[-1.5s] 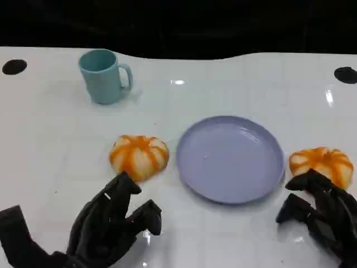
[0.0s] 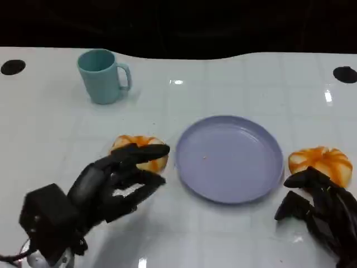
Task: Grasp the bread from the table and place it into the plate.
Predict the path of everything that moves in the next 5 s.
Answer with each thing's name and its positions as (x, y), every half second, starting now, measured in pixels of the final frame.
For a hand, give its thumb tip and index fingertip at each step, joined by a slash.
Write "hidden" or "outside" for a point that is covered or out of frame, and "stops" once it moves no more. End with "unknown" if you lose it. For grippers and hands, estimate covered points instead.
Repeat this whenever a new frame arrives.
orange striped bread roll: (138, 157) (138, 157) (138, 157) (139, 157) (140, 156) (141, 157) (145, 147) (155, 123) (201, 120) (227, 130) (228, 145)
left black robot hand: (165, 181)/(169, 149) (160, 185)/(165, 132) (143, 185)/(159, 124) (141, 179)/(157, 124) (142, 175)/(156, 134) (144, 173)/(157, 139) (146, 164)/(157, 135) (155, 141)/(164, 111) (197, 143)/(209, 110) (223, 154)/(237, 121) (222, 160)/(239, 126)

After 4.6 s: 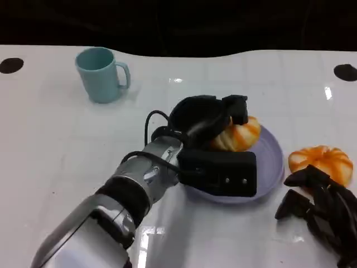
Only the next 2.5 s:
orange striped bread roll: (231, 133) (227, 148) (226, 155) stops
left black robot hand: (226, 156)/(241, 123) (221, 161)/(239, 126) (220, 156)/(240, 113) (214, 150)/(226, 107) (203, 162)/(192, 120) (173, 211)/(157, 170)

